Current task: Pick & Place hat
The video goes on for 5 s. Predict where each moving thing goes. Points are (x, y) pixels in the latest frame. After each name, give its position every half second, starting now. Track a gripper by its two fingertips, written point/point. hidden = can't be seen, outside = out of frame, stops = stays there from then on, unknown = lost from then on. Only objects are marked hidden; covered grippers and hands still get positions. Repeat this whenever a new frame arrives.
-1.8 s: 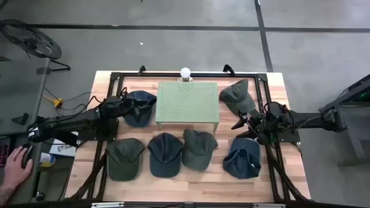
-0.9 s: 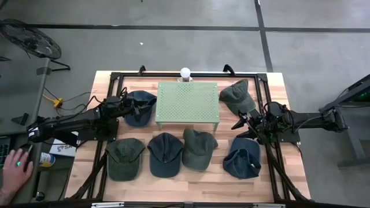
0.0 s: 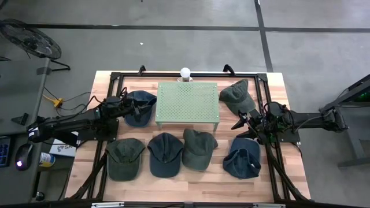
robot's right gripper: (236, 136)/(231, 130) (236, 136)/(231, 130) (236, 136)/(231, 129) (231, 125)/(228, 118) (230, 106)/(232, 101) (233, 96)/(238, 90) (238, 93)/(245, 89) (241, 95)/(249, 93) (244, 90)/(251, 88) (239, 90)/(245, 87) (237, 94)/(243, 91)

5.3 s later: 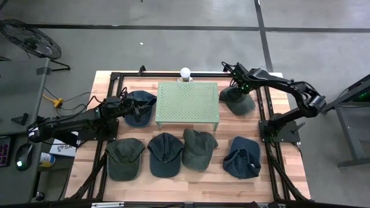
dark green baseball cap: (238, 97) (239, 99) (243, 98) (247, 97) (237, 96) (224, 96) (213, 96) (202, 96) (199, 98) (198, 97) (198, 101)
robot's right gripper: (236, 94)/(242, 91) (237, 98)/(243, 95) (242, 97)/(242, 97) (249, 94)/(249, 94) (242, 90)/(242, 90) (227, 93)/(227, 93) (219, 92)/(219, 92) (205, 92)/(205, 92) (200, 95)/(200, 95) (203, 94)/(203, 94) (201, 97)/(201, 97)

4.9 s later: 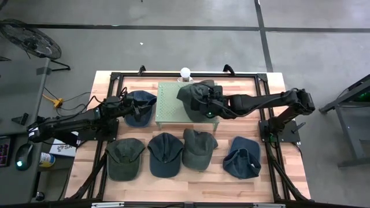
robot's right gripper: (200, 97)/(200, 97) (203, 97)/(203, 97) (202, 98)/(202, 98) (200, 97)/(201, 97) (198, 99)/(202, 98) (204, 102)/(209, 97) (215, 123)/(217, 117) (212, 123)/(212, 118) (211, 119)/(211, 115) (211, 116)/(211, 115) (210, 111)/(210, 111)

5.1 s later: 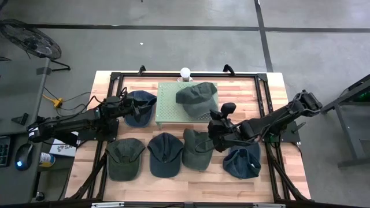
robot's right gripper: (210, 111)/(210, 110) (213, 109)/(213, 109) (210, 112)/(210, 111) (207, 119)/(208, 114) (209, 119)/(211, 111) (227, 110)/(230, 105) (229, 96)/(229, 96) (240, 130)/(240, 129) (234, 154)/(233, 150) (228, 168)/(225, 159) (226, 164)/(223, 156)

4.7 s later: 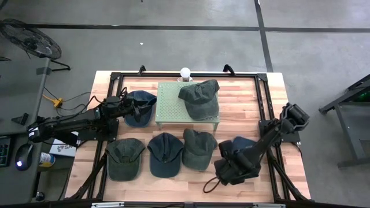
blue baseball cap: (242, 158) (242, 158) (242, 158) (243, 158) (242, 159) (236, 161) (226, 161) (215, 160) (206, 159) (197, 153) (194, 152)
robot's left gripper: (148, 102)/(151, 107) (148, 102)/(151, 107) (148, 102)/(151, 107) (148, 102)/(151, 107) (148, 102)/(151, 107) (148, 102)/(151, 107) (148, 102)/(151, 107) (148, 102)/(151, 107) (148, 102)/(151, 107) (149, 103)/(151, 107) (151, 111)/(148, 119)
robot's right gripper: (226, 165)/(223, 157) (226, 165)/(223, 156) (227, 165)/(224, 157) (226, 162)/(224, 158) (224, 161)/(224, 160) (218, 159)/(218, 159) (221, 159)/(221, 159) (218, 153)/(218, 153) (208, 154)/(208, 154) (199, 148)/(199, 148) (193, 142)/(193, 142)

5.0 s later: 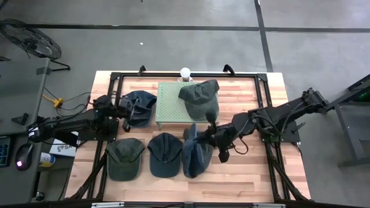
blue baseball cap: (194, 152) (178, 137) (182, 139) (182, 138) (184, 138) (190, 139) (189, 138) (185, 135) (184, 127) (175, 107) (166, 90)
robot's left gripper: (151, 111)/(148, 119) (151, 116)/(148, 126) (168, 122)/(166, 135) (173, 132)/(172, 145) (179, 135)/(178, 146) (185, 138)/(184, 147) (184, 142)/(184, 143) (181, 136)/(181, 136) (179, 129)/(179, 129) (164, 99)/(164, 99) (158, 79)/(158, 79)
robot's right gripper: (193, 142)/(193, 142) (184, 127)/(184, 127) (183, 124)/(183, 124) (184, 125)/(184, 125) (184, 123)/(184, 123) (184, 124)/(184, 124) (184, 124)/(184, 124) (184, 122)/(184, 122) (190, 111)/(192, 99) (204, 102)/(210, 91) (212, 98)/(221, 89)

